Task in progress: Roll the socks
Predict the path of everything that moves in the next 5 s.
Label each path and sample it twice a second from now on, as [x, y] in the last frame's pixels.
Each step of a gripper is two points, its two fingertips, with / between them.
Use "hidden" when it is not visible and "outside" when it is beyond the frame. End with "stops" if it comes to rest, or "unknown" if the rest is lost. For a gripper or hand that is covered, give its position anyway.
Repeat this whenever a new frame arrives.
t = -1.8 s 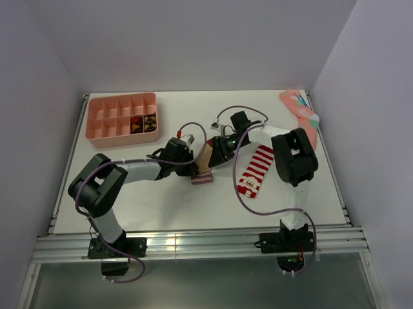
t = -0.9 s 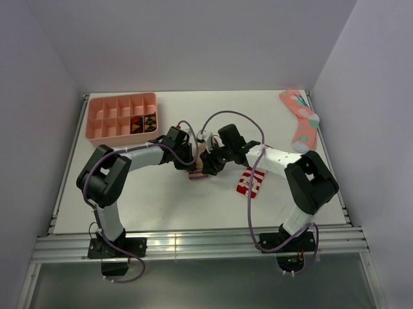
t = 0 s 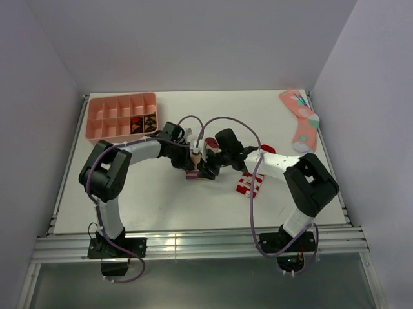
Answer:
tan sock with maroon toe and heel: [201, 160] [199, 160] [198, 162] [196, 168] [194, 172] [193, 174] [194, 176] stops
robot's left gripper: [192, 171]/[192, 171] [189, 172]/[189, 172] [189, 172]/[189, 172] [187, 179]/[187, 179] [183, 182]/[185, 182] [175, 177]/[180, 176] [176, 183]/[183, 183] [179, 180]/[187, 181] [183, 183]/[190, 184] [188, 183]/[188, 183] [186, 182]/[186, 182]
robot's right gripper: [197, 176]/[198, 167] [193, 183]/[194, 173] [191, 178]/[192, 171] [190, 183]/[191, 179] [190, 187]/[191, 185] [191, 188]/[191, 186] [191, 189]/[191, 188] [192, 191]/[192, 190] [192, 191]/[193, 190] [192, 192]/[193, 189] [193, 187]/[195, 182]

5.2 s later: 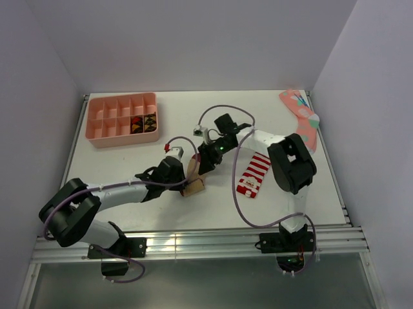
robot's right gripper: [199, 174]/[202, 169] [203, 166]/[206, 159] [202, 181]/[204, 170] [198, 183]/[200, 173] [201, 178]/[204, 169] [210, 164]/[214, 158] [204, 177]/[207, 171] [199, 182]/[202, 175] [197, 182]/[201, 176] [197, 183]/[201, 177] [198, 181]/[199, 180]

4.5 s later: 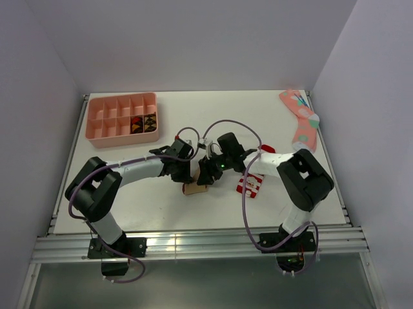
tan sock with maroon toe and heel: [199, 178] [198, 176] [198, 175] [198, 176] [198, 176] [198, 176] [197, 175] [192, 174] [187, 174] [185, 173] [189, 180]
robot's left gripper: [189, 182]/[190, 181] [189, 180]/[190, 180] [185, 164]/[187, 163] [191, 162]/[197, 160] [198, 160]/[204, 159] [202, 160]/[206, 160] [203, 161]/[203, 161] [185, 156]/[185, 156] [182, 154]/[182, 154] [178, 155]/[178, 155] [174, 160]/[174, 160]
robot's right gripper: [197, 183]/[202, 177] [198, 182]/[199, 180] [197, 180]/[198, 179] [197, 181]/[198, 179] [197, 181]/[198, 180] [197, 181]/[198, 180] [196, 181]/[198, 180] [194, 178]/[195, 177] [190, 180]/[191, 179] [190, 180]/[190, 180] [192, 184]/[193, 183]

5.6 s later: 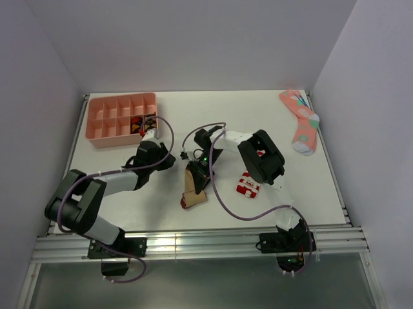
tan sock with maroon toe and heel: [194, 188] [194, 188] [194, 188] [194, 188] [195, 188] [198, 186] [201, 184] [205, 183] [206, 181] [206, 180] [203, 179]
robot's left gripper: [171, 159]/[174, 158] [180, 186]/[186, 187] [184, 184]/[191, 186] [186, 190]/[193, 193] [194, 190]/[195, 190] [196, 188]/[197, 188] [199, 186]/[200, 186] [202, 184]/[203, 184] [205, 182]/[206, 182] [204, 182]/[204, 182] [198, 181]/[199, 181]
robot's right gripper: [198, 194]/[199, 194] [198, 194]/[199, 194] [198, 194]/[199, 194] [198, 194]/[199, 194] [199, 195]/[200, 194] [201, 194]/[202, 194] [202, 192]/[206, 191] [209, 173]/[215, 170] [223, 165]/[228, 161] [220, 174]/[223, 166] [202, 188]/[202, 180]

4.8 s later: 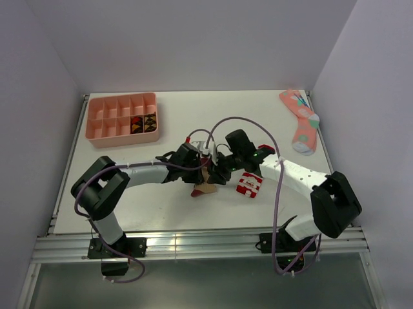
tan sock with maroon toe and heel: [205, 179] [201, 178] [199, 177] [199, 177] [198, 177] [197, 177] [196, 176] [195, 176] [196, 177] [200, 179] [205, 182]
robot's left gripper: [201, 181]/[202, 182] [196, 181]/[197, 181] [194, 180]/[195, 180] [193, 180]/[194, 180] [193, 180]/[194, 180] [192, 180]/[193, 180] [190, 180]/[190, 180] [189, 179]/[190, 179] [187, 180]/[188, 180] [198, 183]/[199, 183] [201, 185]/[202, 185]
robot's right gripper: [207, 182]/[208, 174] [196, 189]/[197, 181] [194, 185]/[195, 178] [196, 186]/[197, 178] [199, 184]/[199, 177] [198, 189]/[198, 182] [194, 187]/[195, 179] [191, 187]/[192, 177] [190, 187]/[190, 182] [201, 190]/[202, 186] [206, 191]/[206, 188]

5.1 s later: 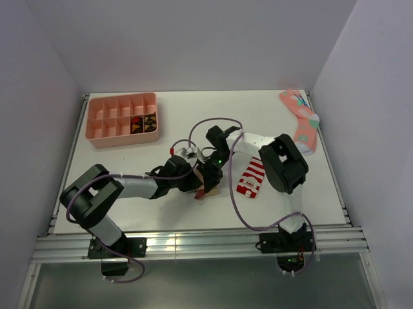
tan sock with maroon toe and heel: [205, 182] [207, 188] [214, 191] [214, 191] [215, 191] [215, 191] [217, 190] [219, 189] [221, 187] [224, 185] [225, 185]
robot's left gripper: [201, 185]/[202, 185] [197, 190]/[199, 189] [183, 192]/[189, 192] [194, 189]/[202, 194] [205, 187]/[212, 193] [208, 190]/[214, 194] [214, 192]/[214, 192] [216, 189]/[216, 189] [216, 187]/[216, 187] [219, 186]/[219, 186] [220, 186]/[220, 186]
robot's right gripper: [206, 191]/[206, 188] [208, 195]/[208, 193] [214, 197]/[216, 196] [214, 197]/[216, 196] [214, 197]/[216, 196] [214, 197]/[216, 197] [217, 197]/[218, 197] [216, 193]/[220, 190] [221, 177]/[225, 174] [234, 168]/[238, 166] [242, 178]/[244, 172]

